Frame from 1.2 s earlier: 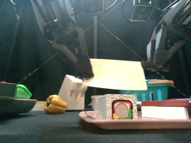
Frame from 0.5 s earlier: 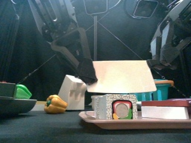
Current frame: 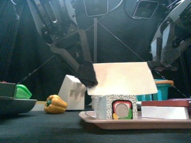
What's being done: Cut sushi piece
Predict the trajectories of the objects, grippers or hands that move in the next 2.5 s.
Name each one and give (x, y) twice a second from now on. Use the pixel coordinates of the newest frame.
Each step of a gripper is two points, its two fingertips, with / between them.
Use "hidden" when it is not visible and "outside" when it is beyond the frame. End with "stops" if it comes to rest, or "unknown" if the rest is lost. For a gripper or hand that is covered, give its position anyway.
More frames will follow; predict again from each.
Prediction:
cream toy cleaver: (125, 78) (127, 86) (128, 94) (130, 99) (136, 95) (143, 92)
toy sushi roll piece: (118, 107) (120, 107) (122, 107) (125, 106) (129, 107) (132, 108)
toy sushi roll piece: (110, 107) hidden hidden hidden (105, 108) (105, 108)
robot's left gripper: (85, 67)/(84, 64) (84, 73)/(82, 70) (85, 86)/(83, 84) (86, 89)/(85, 87) (92, 85)/(91, 83) (105, 80)/(105, 77)
robot's right gripper: (161, 55)/(154, 62) (163, 59)/(155, 65) (166, 70)/(158, 76) (167, 73)/(160, 79) (166, 64)/(159, 70) (170, 61)/(163, 68)

